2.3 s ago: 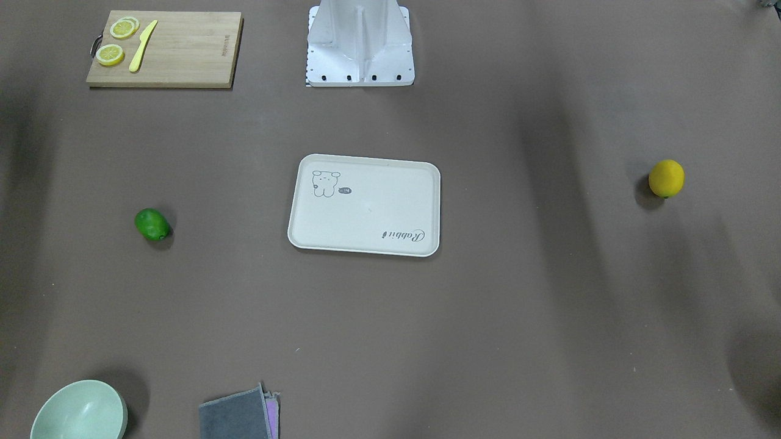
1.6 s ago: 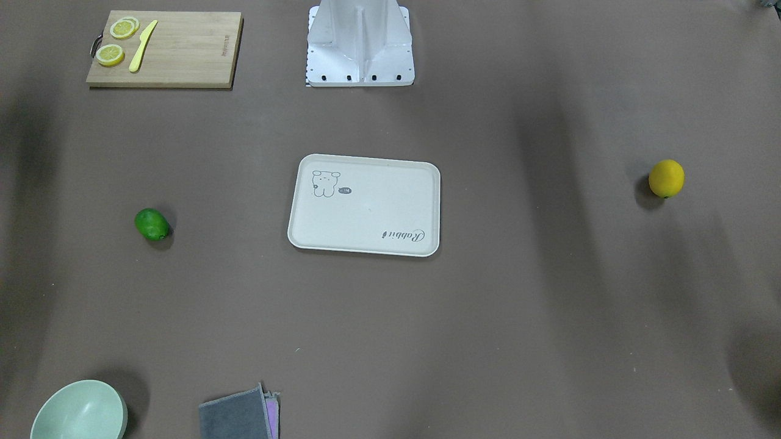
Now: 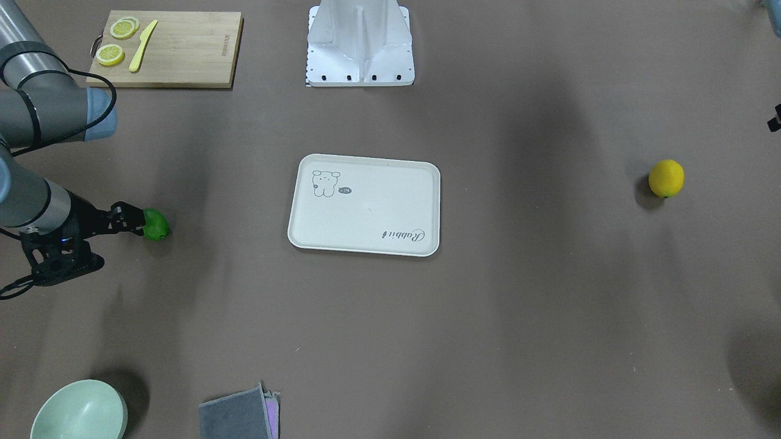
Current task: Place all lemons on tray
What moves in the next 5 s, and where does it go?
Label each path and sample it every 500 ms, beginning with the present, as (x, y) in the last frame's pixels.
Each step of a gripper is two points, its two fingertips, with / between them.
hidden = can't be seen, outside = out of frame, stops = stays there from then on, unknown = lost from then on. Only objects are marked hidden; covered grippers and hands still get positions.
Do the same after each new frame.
green lime: (153, 224) (151, 226) (149, 227) (147, 228) (144, 229) (154, 230) (227, 216) (310, 199) (317, 201) (323, 203) (326, 203)
yellow lemon: (666, 178) (666, 178) (666, 178) (666, 178) (666, 178) (666, 178) (665, 179) (660, 180) (645, 186) (630, 192) (586, 195)
robot's left gripper: outside/(760, 132) (756, 143)/(713, 147) (727, 160)/(687, 164) (716, 179)/(677, 182) (703, 183)/(665, 185) (688, 183)/(652, 186) (682, 179)/(652, 180) (673, 180)/(647, 181) (660, 175)/(633, 176) (655, 187)/(622, 187) (615, 190)/(579, 193)
robot's right gripper: (147, 231)/(99, 248) (168, 222)/(124, 240) (165, 220)/(125, 238) (157, 225)/(132, 236) (154, 226)/(131, 236) (182, 224)/(158, 237) (269, 203)/(250, 223) (319, 188)/(304, 208) (323, 185)/(301, 215) (290, 203)/(259, 240) (222, 215)/(186, 248)

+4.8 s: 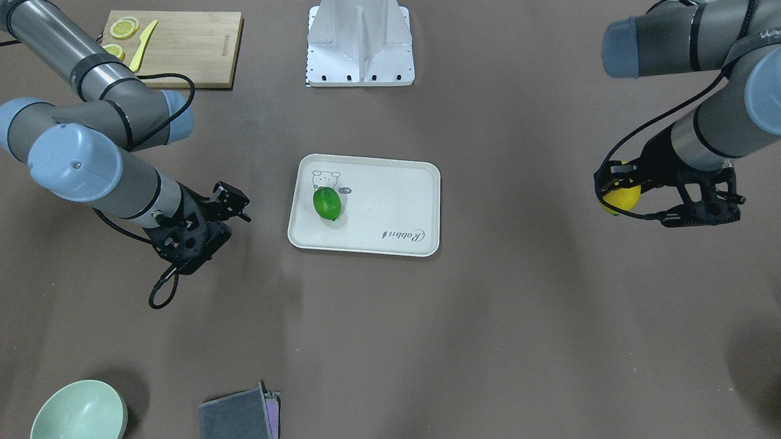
yellow lemon: (621, 195) (534, 194) (456, 195) (408, 197) (399, 200) (402, 201) stops
robot's left gripper: (636, 189)/(600, 191) (556, 183)/(520, 189) (467, 186)/(434, 193) (419, 189)/(389, 197) (413, 195)/(385, 203) (423, 202)/(394, 210) (438, 201)/(397, 211) (516, 198)/(470, 206) (635, 200)/(588, 202) (753, 199)/(706, 198) outside/(779, 178)
robot's right gripper: (248, 218)/(213, 253) (177, 203)/(138, 234) (80, 209)/(31, 232) outside outside outside stops

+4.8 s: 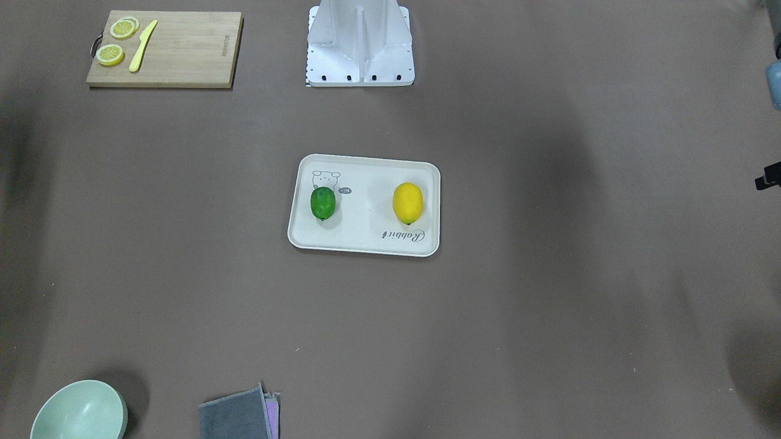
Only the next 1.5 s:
robot's left gripper: outside/(757, 186) outside outside outside

